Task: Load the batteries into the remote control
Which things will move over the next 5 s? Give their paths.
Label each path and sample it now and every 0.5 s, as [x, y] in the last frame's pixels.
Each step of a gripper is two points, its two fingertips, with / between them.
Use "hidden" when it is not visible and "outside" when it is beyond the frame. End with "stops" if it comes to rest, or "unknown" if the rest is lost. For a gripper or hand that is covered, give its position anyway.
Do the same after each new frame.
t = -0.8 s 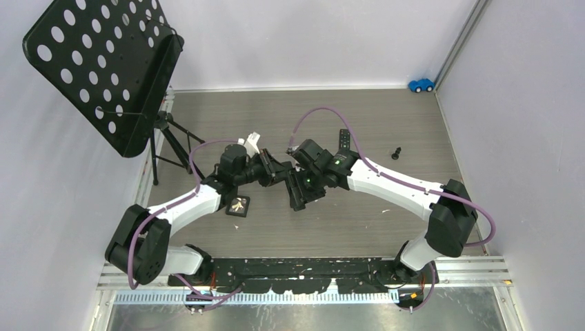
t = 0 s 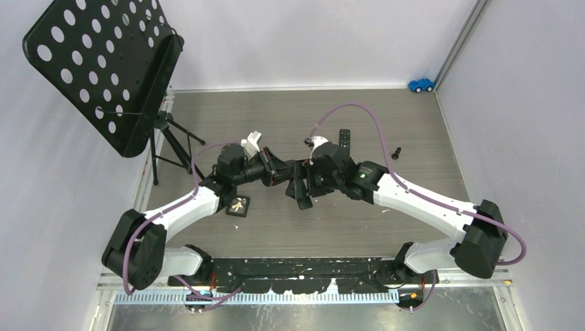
plain black remote control: [301, 186] [299, 176] [298, 166] [296, 160] [291, 156] [288, 156] [299, 175] [303, 180] [302, 179] [324, 166] [366, 152]
robot's left gripper: [298, 173]/[299, 171] [298, 163]/[298, 161] [294, 154]/[295, 152] [294, 148]/[294, 147] [290, 145]/[290, 144] [286, 144]/[286, 142] [297, 158]/[297, 157] [309, 166]/[309, 166] [311, 167]/[311, 167] [269, 160]/[286, 158] [253, 178]/[276, 177]
robot's right gripper: [288, 193]/[308, 189] [306, 179]/[322, 189] [309, 168]/[316, 180] [304, 167]/[305, 170] [298, 163]/[298, 165] [297, 160]/[297, 162] [301, 165]/[306, 170] [295, 193]/[299, 191] [296, 195]/[296, 195] [322, 170]/[325, 170] [372, 155]/[375, 156]

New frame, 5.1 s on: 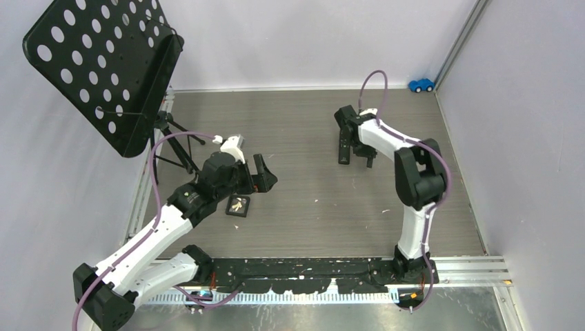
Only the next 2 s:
robot's left gripper: [252, 179]/[276, 178] [249, 183]/[274, 182] [242, 179]/[269, 179] [244, 182]/[270, 186] [237, 173]/[263, 179]
robot's right gripper: [372, 156]/[374, 156] [367, 156]/[374, 155] [361, 158]/[369, 158] [366, 149]/[391, 155] [446, 164]/[470, 181]

